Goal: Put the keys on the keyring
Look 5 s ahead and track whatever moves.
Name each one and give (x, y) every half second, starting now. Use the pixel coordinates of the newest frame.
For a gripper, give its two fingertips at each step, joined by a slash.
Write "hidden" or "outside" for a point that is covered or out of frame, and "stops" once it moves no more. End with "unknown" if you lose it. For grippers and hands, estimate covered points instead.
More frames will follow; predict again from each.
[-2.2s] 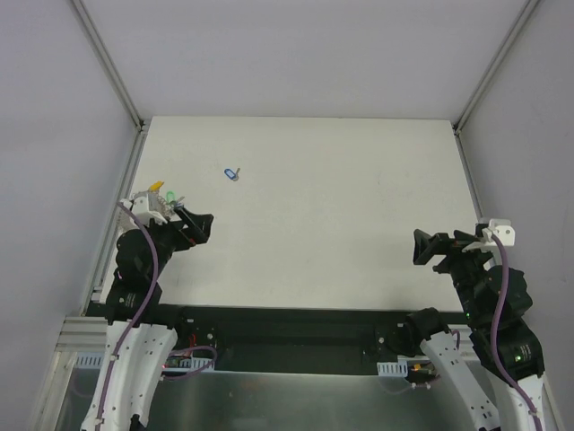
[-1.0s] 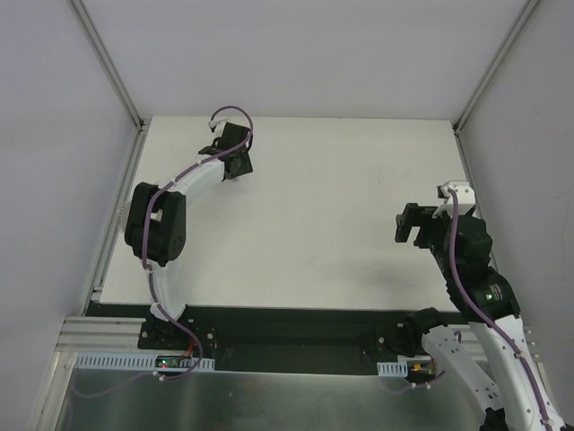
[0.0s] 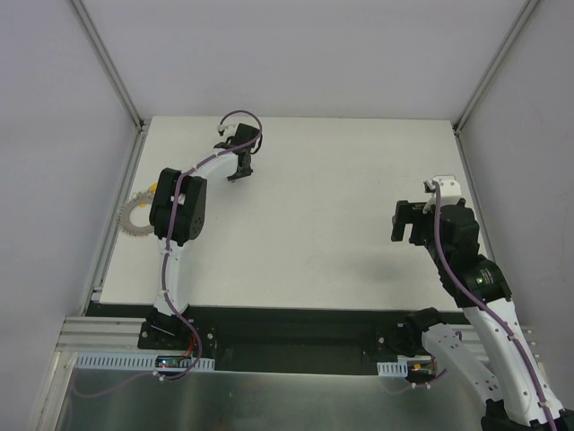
key with blue tag: hidden (231, 176) (231, 177) (231, 179) (226, 181) (247, 184) (312, 223) (329, 247) (319, 249) stops
robot's left gripper: (234, 176)/(240, 174) (230, 173)/(236, 172) (228, 174)/(232, 173) (228, 176)/(231, 175) (229, 180)/(231, 180) (239, 180)/(240, 180) (339, 209)/(340, 209) (325, 241)/(326, 241) (321, 239)/(324, 244) (319, 214)/(330, 227) (244, 198)/(272, 210)
robot's right gripper: (394, 217)/(430, 215) (394, 218)/(430, 216) (394, 218)/(430, 216) (394, 218)/(430, 216) (394, 218)/(430, 216) (395, 218)/(430, 216) (398, 220)/(435, 218) (400, 228)/(436, 227) (392, 234)/(427, 232) (379, 234)/(411, 227) (345, 241)/(372, 232)

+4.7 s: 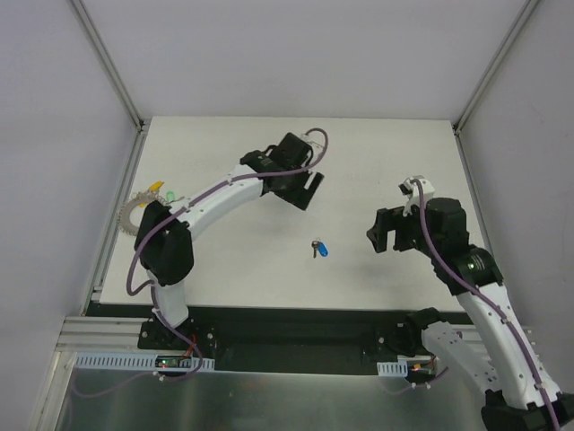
key with blue tag: (319, 249) (319, 249) (326, 248) (332, 247) (338, 247) (338, 247) (338, 247) (336, 249) (334, 249) (334, 249) (337, 239)
robot's left gripper: (288, 194)/(308, 207) (223, 203)/(253, 215) (211, 203)/(242, 215) (214, 203)/(244, 215) (215, 202)/(244, 215) (214, 202)/(244, 214) (214, 205)/(243, 217) (214, 206)/(243, 218) (216, 207)/(245, 220) stops
robot's right gripper: (368, 232)/(398, 224) (327, 245)/(352, 236) (309, 255)/(331, 247) (330, 248)/(339, 247) (315, 241)/(335, 238) (345, 235)/(356, 223) (340, 242)/(346, 231) (340, 240)/(343, 233) (339, 241)/(344, 234) (342, 246)/(346, 242) (344, 243)/(344, 243)

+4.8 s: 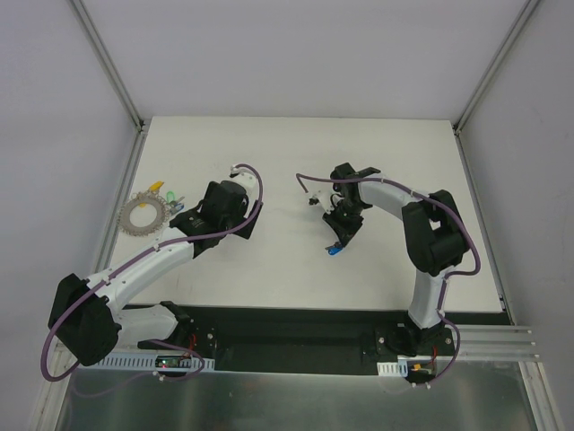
key with blue tag: (334, 249) (343, 218) (327, 192) (325, 203) (324, 209) (324, 209) (325, 206) (322, 208) stops
robot's left gripper: (218, 208)/(247, 221) (233, 201)/(261, 215) (268, 165)/(292, 192) (307, 176)/(311, 202) (319, 188)/(319, 199) (326, 191)/(325, 199) (326, 196)/(326, 197) (322, 197)/(322, 198) stops
robot's right gripper: (344, 245)/(344, 244) (340, 216)/(340, 216) (332, 185)/(332, 184) (328, 192)/(328, 192) (327, 200)/(327, 200) (327, 201)/(327, 201) (327, 204)/(328, 198) (331, 208)/(334, 200) (327, 207)/(328, 200) stops

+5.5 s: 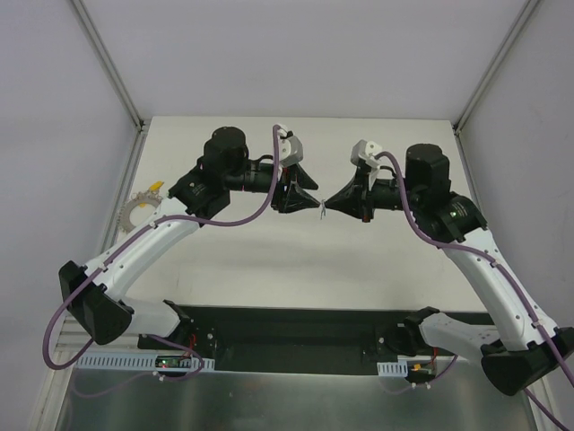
key with blue tag: (323, 209) (339, 241) (342, 249) (337, 235) (338, 225) stops
large metal keyring disc with tagged keys: (145, 213) (145, 213) (145, 213) (145, 213) (145, 213) (145, 213) (145, 213) (145, 213) (145, 213) (149, 212) (169, 214)
robot's left gripper: (320, 186)/(321, 202) (269, 187)/(289, 209) (238, 200)/(263, 216) (232, 203)/(258, 218) (233, 205)/(259, 219) (218, 200)/(251, 213) (206, 205)/(241, 210) (189, 205)/(221, 196) (149, 211)/(175, 194) (153, 217)/(179, 203) (178, 214)/(203, 201)
robot's right gripper: (326, 203)/(326, 203) (345, 246)/(345, 246) (345, 243)/(345, 243) (344, 228)/(344, 228) (340, 222)/(349, 219) (347, 187)/(376, 184) (386, 167)/(422, 172) (397, 180)/(434, 183) (387, 190)/(423, 190) (390, 198)/(426, 198) (387, 200)/(422, 200)

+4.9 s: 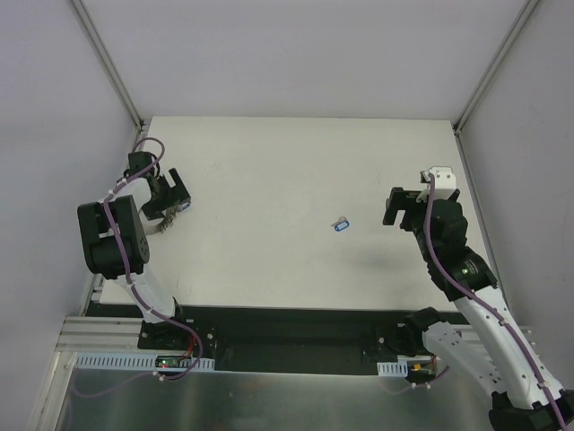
large metal keyring disc with tagged keys: (153, 211) (210, 224) (219, 230) (228, 227) (238, 224) (239, 224) (239, 224) (246, 222) (251, 221) stops
robot's left gripper: (166, 214)/(191, 200) (225, 222)/(250, 212) (216, 215)/(244, 206) (194, 235)/(218, 223) (224, 246)/(235, 241) (211, 233)/(225, 228) (212, 228)/(227, 222) (236, 236)/(249, 231) (232, 224)/(239, 223) (227, 235)/(233, 235) (230, 230)/(236, 229)
robot's right gripper: (389, 199)/(424, 200) (384, 202)/(419, 200) (373, 208)/(406, 202) (365, 211)/(396, 204) (361, 214)/(392, 206) (352, 217)/(381, 207) (348, 219)/(377, 209) (347, 219)/(375, 209) (344, 220)/(372, 209) stops

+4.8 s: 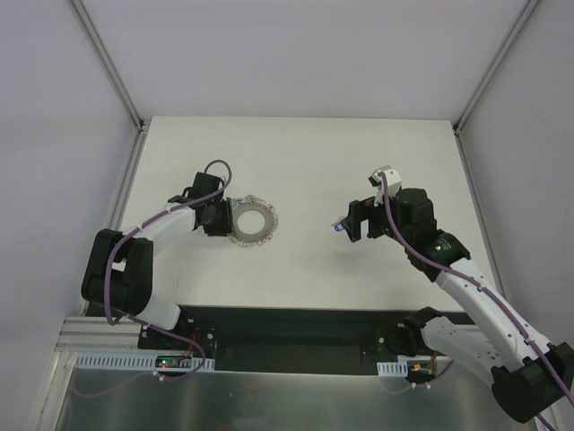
large metal keyring disc with tagged keys: (251, 221) (251, 221) (252, 222) (250, 217) (255, 212) (264, 207) (256, 219) (273, 207) (282, 214) (271, 221) (272, 222)
robot's left gripper: (229, 233)/(235, 232) (233, 235)/(237, 235) (236, 237)/(237, 237) (235, 228)/(236, 228) (240, 203)/(241, 203) (253, 189)/(253, 189) (260, 184)/(260, 185) (266, 180)/(266, 180) (272, 185)/(272, 185) (276, 186)/(276, 187) (269, 180)/(274, 191)
robot's right gripper: (342, 221)/(369, 209) (340, 222)/(368, 210) (339, 224)/(366, 212) (333, 221)/(360, 208) (306, 216)/(328, 201) (284, 210)/(300, 190) (274, 215)/(284, 193) (279, 203)/(289, 184) (277, 193)/(279, 181) (275, 193)/(275, 188) (279, 195)/(279, 195)

